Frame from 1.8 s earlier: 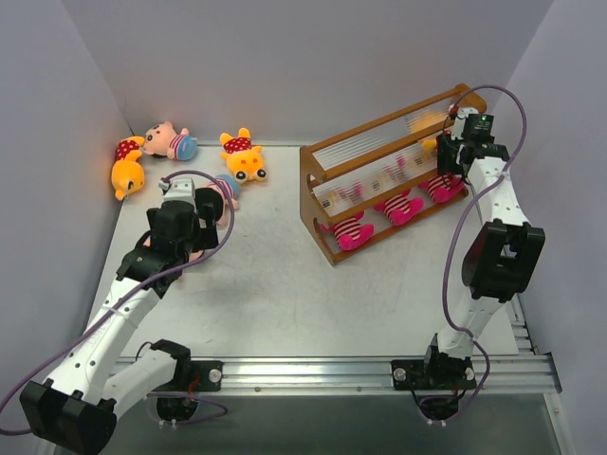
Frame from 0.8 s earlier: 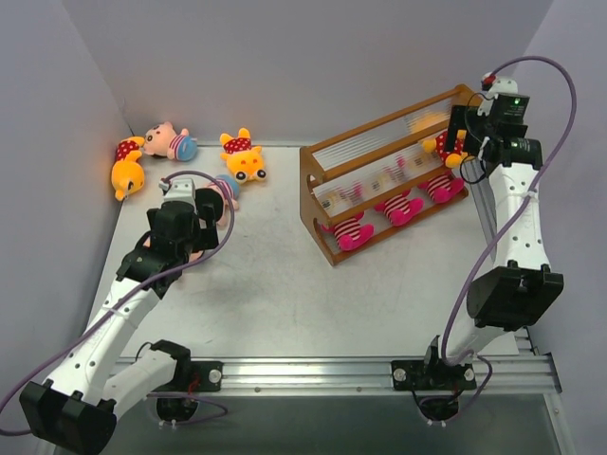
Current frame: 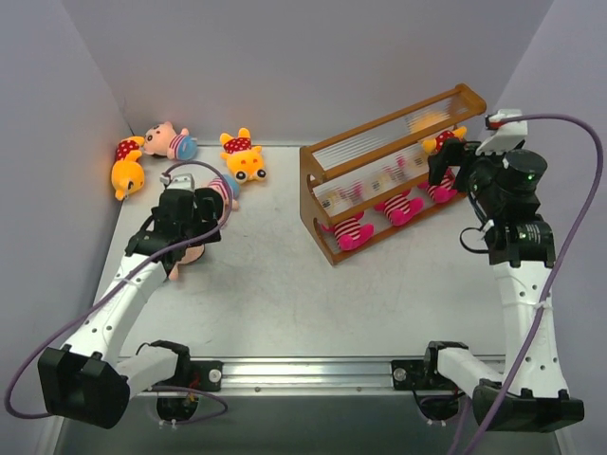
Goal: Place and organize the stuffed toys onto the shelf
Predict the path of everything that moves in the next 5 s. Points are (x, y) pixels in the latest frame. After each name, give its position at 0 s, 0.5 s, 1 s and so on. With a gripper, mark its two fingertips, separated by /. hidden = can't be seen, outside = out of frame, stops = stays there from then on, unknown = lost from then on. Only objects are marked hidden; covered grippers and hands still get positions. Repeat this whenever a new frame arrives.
yellow plush in red polka-dot shirt: (244, 158) (244, 158) (244, 158) (244, 157) (244, 156) (243, 181) (243, 207) (244, 233) (253, 254) (253, 259) (255, 260)
robot's left gripper: (181, 234)/(214, 230) (202, 195)/(228, 181) (227, 178)/(248, 160) (234, 174)/(252, 159) (241, 169)/(242, 169) (231, 165)/(231, 165) (212, 181)/(212, 181) (222, 239)/(222, 239) (235, 257)/(235, 257) stops
robot's right gripper: (431, 157)/(474, 156) (406, 180)/(448, 169) (397, 192)/(438, 180) (395, 195)/(435, 181) (392, 195)/(431, 181) (390, 196)/(429, 181) (374, 203)/(409, 181) (313, 253)/(332, 217) (291, 265)/(302, 226) (286, 278)/(291, 247) (288, 261)/(289, 258)

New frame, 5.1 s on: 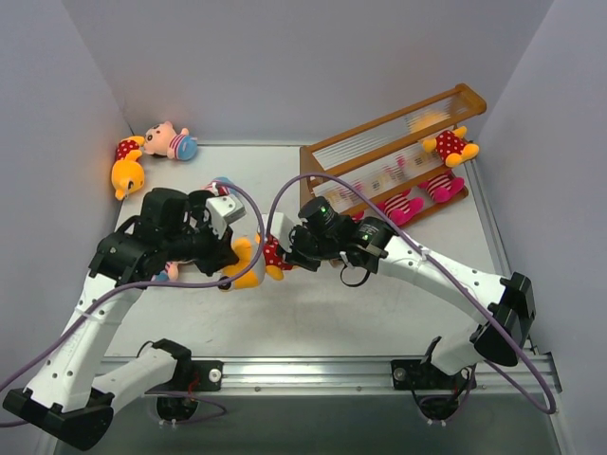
yellow plush in red polka-dot shirt: (255, 260) (279, 267) (312, 243) (348, 206) (369, 186) (383, 172) (387, 165) (390, 160) stops
robot's left gripper: (237, 258)/(238, 259) (206, 209)/(235, 223) (164, 205)/(200, 202) (167, 216)/(201, 213) (168, 222)/(201, 219) stops
robot's right gripper: (288, 261)/(289, 258) (315, 266)/(316, 263) (347, 256)/(350, 253) (384, 229)/(388, 227) (406, 205)/(409, 204) (396, 190)/(399, 189) (403, 186)/(406, 186) (401, 184)/(406, 184) (396, 182)/(408, 181) (395, 179)/(402, 179) (391, 178)/(405, 178)

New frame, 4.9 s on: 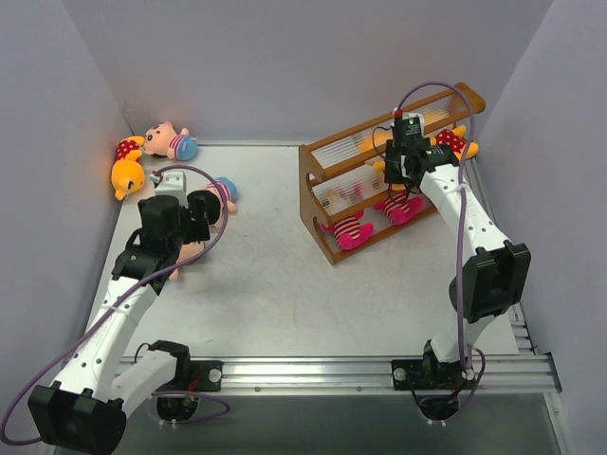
robot's right gripper: (392, 179)/(404, 179) (388, 174)/(408, 175) (392, 177)/(410, 178) (422, 178)/(438, 185) (423, 168)/(436, 178) (418, 174)/(431, 184) (420, 178)/(424, 182) (421, 173)/(423, 174) stops

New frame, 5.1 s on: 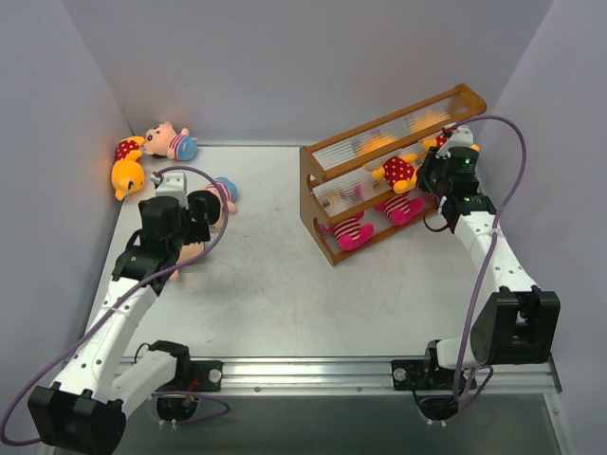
robot's left gripper: (167, 222)/(202, 221) (167, 222)/(202, 221) (167, 222)/(202, 221) (170, 225)/(203, 220) (132, 213)/(159, 196) (117, 189)/(147, 186) (121, 192)/(145, 190) (122, 191)/(145, 189) (118, 189)/(144, 187) (110, 181)/(137, 178) (119, 187)/(139, 185)
robot's right gripper: (419, 172)/(424, 172) (415, 170)/(431, 172) (410, 164)/(445, 169) (430, 151)/(471, 158) (405, 174)/(445, 174) (383, 183)/(421, 176) (377, 185)/(414, 177) (377, 185)/(413, 176) (375, 186)/(411, 178) stops

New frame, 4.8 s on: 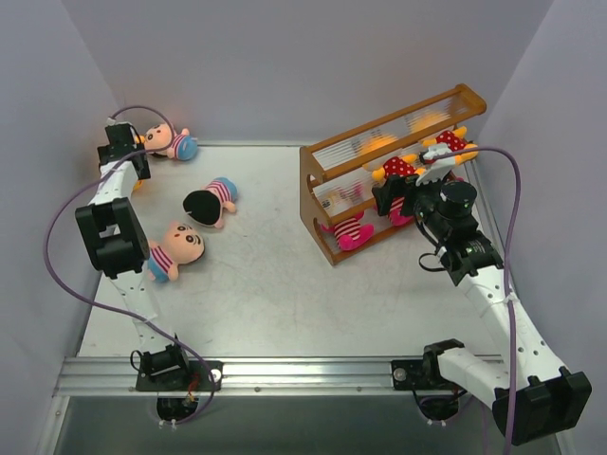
yellow plush in red polka-dot shirt: (130, 166) (130, 165) (127, 147) (142, 143) (201, 189) (220, 212) (238, 234) (243, 233) (242, 225) (242, 217) (237, 213)
robot's left gripper: (113, 181)/(137, 178) (131, 188)/(132, 188) (125, 175)/(125, 175) (145, 167)/(145, 167) (196, 212)/(196, 212) (227, 243)/(227, 243) (237, 254)/(237, 254) (219, 249)/(239, 249) (204, 239)/(231, 247) (214, 230)/(241, 242) (223, 223)/(238, 230)
robot's right gripper: (374, 188)/(410, 180) (373, 189)/(409, 181) (372, 190)/(408, 180) (363, 199)/(397, 179) (302, 247)/(322, 212) (259, 262)/(272, 226) (245, 263)/(252, 235) (247, 250)/(249, 247) (247, 230)/(250, 229) (243, 219)/(246, 218) (237, 215)/(240, 215)

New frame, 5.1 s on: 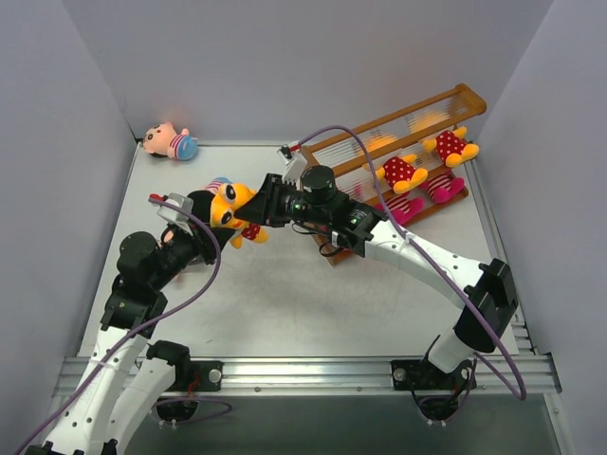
yellow plush in red polka-dot shirt: (236, 212) (231, 216) (239, 212) (244, 208) (248, 207) (256, 212) (288, 226) (326, 231) (338, 221) (343, 209) (342, 200)
robot's left gripper: (229, 225)/(233, 227) (229, 230)/(229, 230) (235, 223)/(235, 223) (240, 218)/(240, 218) (243, 217)/(243, 217) (242, 221)/(246, 218) (225, 204)/(243, 197) (193, 210)/(223, 203) (170, 219)/(204, 213) (166, 232)/(200, 227) (165, 231)/(200, 227)
robot's right gripper: (236, 215)/(240, 215) (242, 211)/(262, 206) (272, 246)/(292, 228) (270, 258)/(287, 237) (266, 256)/(279, 240) (276, 250)/(278, 247) (312, 264)/(315, 261) (344, 271)/(348, 269) (362, 255)/(366, 253) (362, 244)/(366, 242) (358, 229)/(362, 228)

